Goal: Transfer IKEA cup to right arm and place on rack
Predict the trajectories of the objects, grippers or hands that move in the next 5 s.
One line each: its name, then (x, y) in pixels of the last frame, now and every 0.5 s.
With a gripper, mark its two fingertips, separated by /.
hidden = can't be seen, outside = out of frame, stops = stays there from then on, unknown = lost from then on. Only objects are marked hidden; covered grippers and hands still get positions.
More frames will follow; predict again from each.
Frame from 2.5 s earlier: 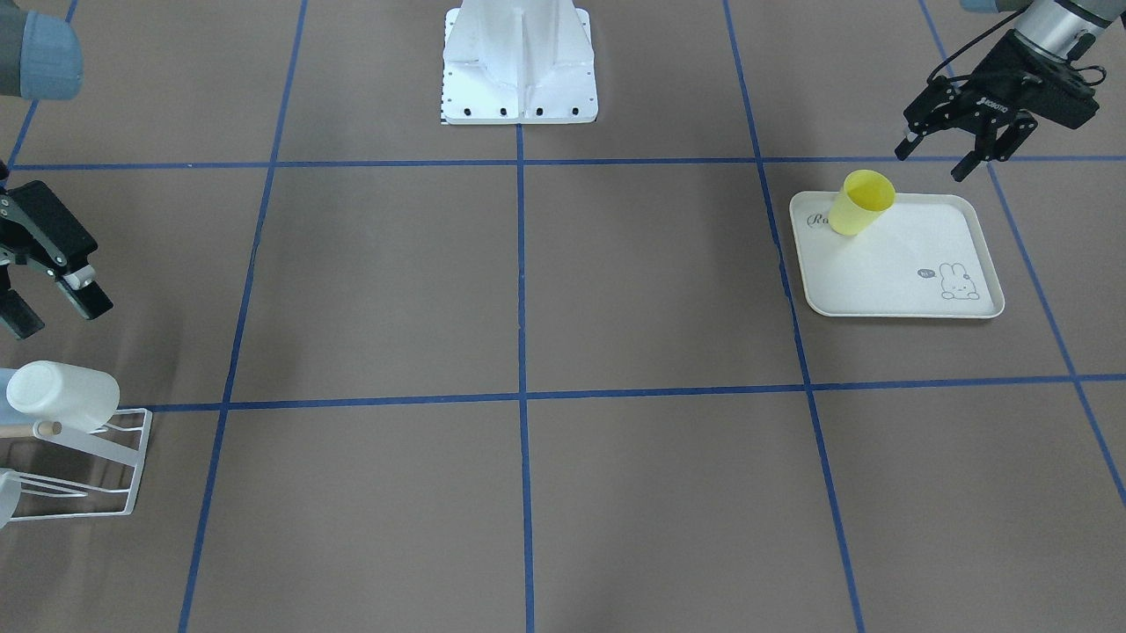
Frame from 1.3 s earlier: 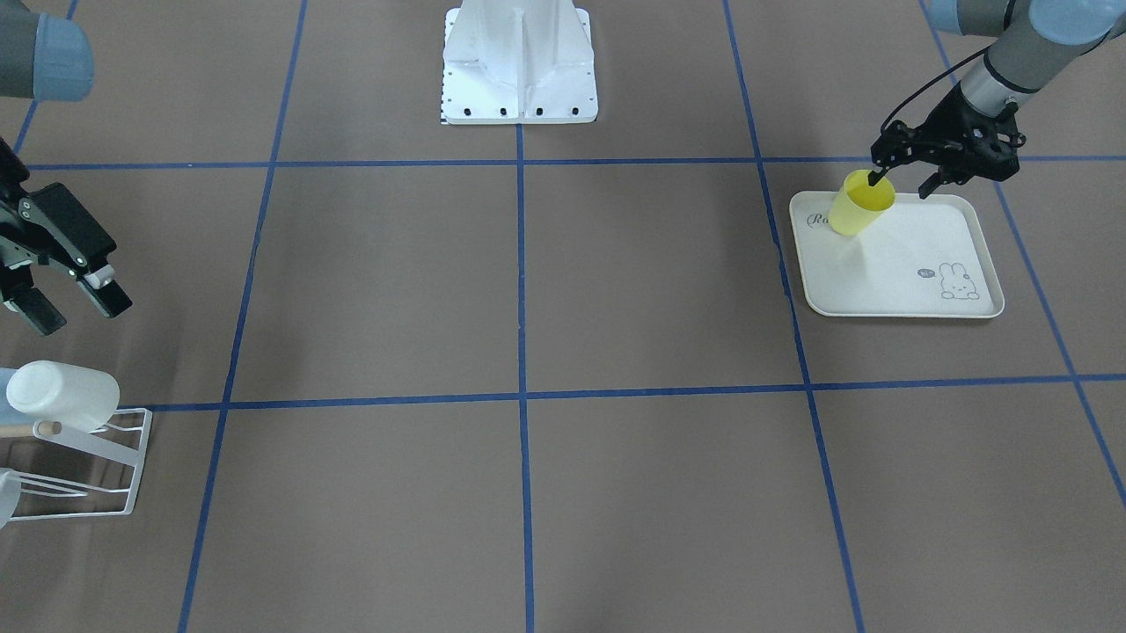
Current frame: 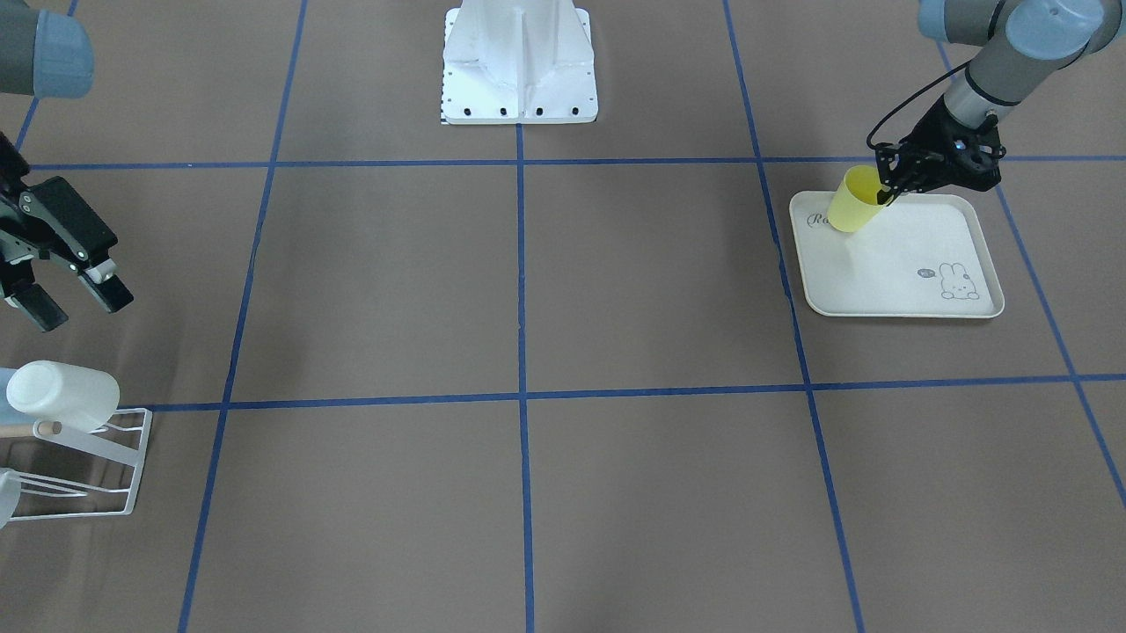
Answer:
yellow cup: (857, 199) (872, 227) (885, 256) (833, 272) (782, 288) (719, 287) (628, 239) (586, 234) (548, 220) (529, 210) (512, 201)
robot's left gripper: (881, 203)/(880, 202) (910, 210)/(909, 210) (911, 252)/(909, 252) (828, 287)/(827, 287) (782, 306)/(782, 306) (720, 286)/(721, 286) (623, 242)/(624, 242) (578, 238)/(579, 238) (543, 224)/(544, 224) (516, 206)/(517, 206) (500, 197)/(501, 197)
robot's right gripper: (124, 307)/(62, 326) (130, 303)/(67, 324) (180, 295)/(119, 318) (265, 273)/(218, 299) (381, 233)/(350, 267) (447, 189)/(429, 232) (483, 189)/(465, 234) stops

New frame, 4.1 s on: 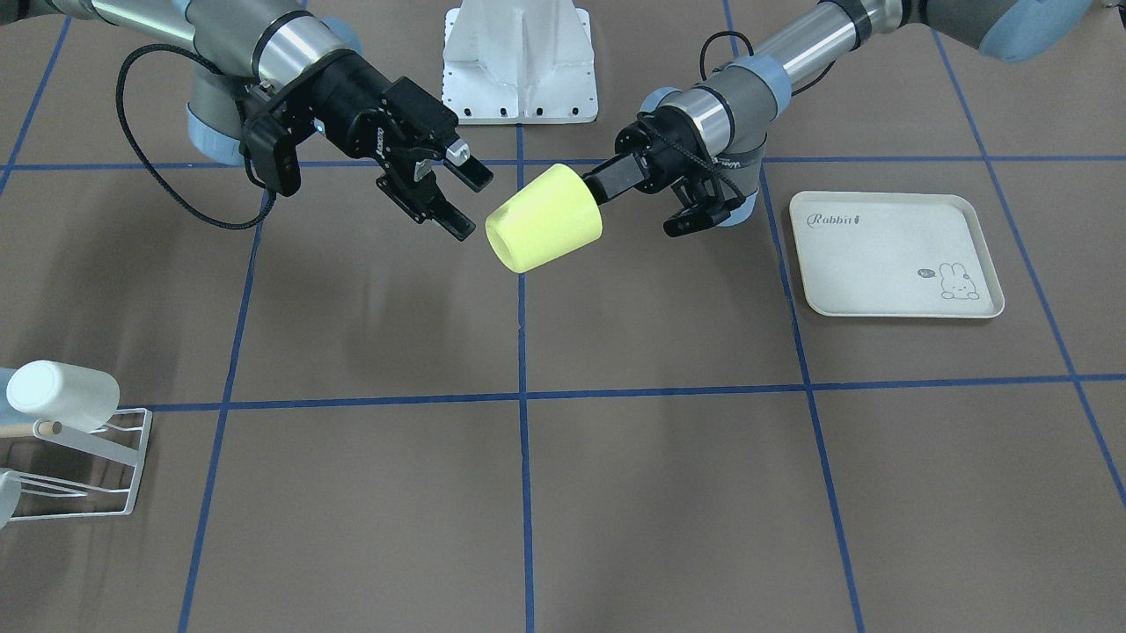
yellow cup: (544, 218) (527, 209) (510, 200) (494, 191) (490, 191) (487, 191) (484, 192) (448, 217) (326, 300) (204, 383) (119, 433)
robot's left gripper: (540, 222)/(541, 222) (514, 205)/(515, 205) (498, 196)/(498, 196) (490, 193)/(491, 192) (487, 191)/(488, 190) (483, 192)/(484, 192) (482, 196)/(486, 194) (484, 198)/(514, 182) (518, 211)/(550, 188) (576, 243)/(601, 207) (669, 280)/(681, 233)
robot's right gripper: (486, 186)/(470, 233) (487, 191)/(470, 237) (490, 191)/(472, 237) (489, 189)/(474, 234) (488, 194)/(474, 236) (488, 193)/(475, 236) (491, 202)/(481, 234) (485, 204)/(477, 237) (421, 251)/(417, 283) (265, 378)/(250, 395) (75, 481)/(25, 480)

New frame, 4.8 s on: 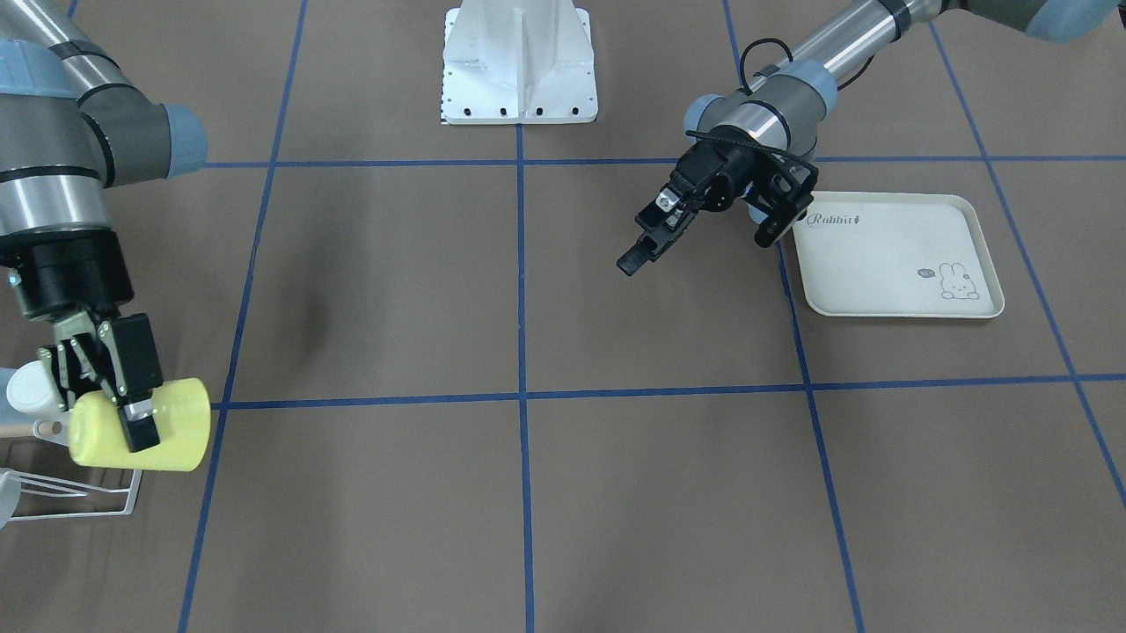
yellow cup: (141, 426) (95, 441) (49, 457) (4, 473) (15, 484) (32, 495) (42, 501) stops
robot's left gripper: (619, 267)/(638, 226) (719, 286)/(720, 239) (775, 270)/(752, 226) (786, 269)/(761, 226) (787, 270)/(762, 228) (786, 271)/(761, 229) (787, 271)/(762, 229) (859, 277)/(819, 239) (1020, 278)/(953, 248) (1115, 266)/(1032, 241) outside/(1113, 221)
robot's right gripper: (158, 440)/(126, 448) (4, 494)/outside outside outside outside outside (29, 497)/outside outside outside outside outside

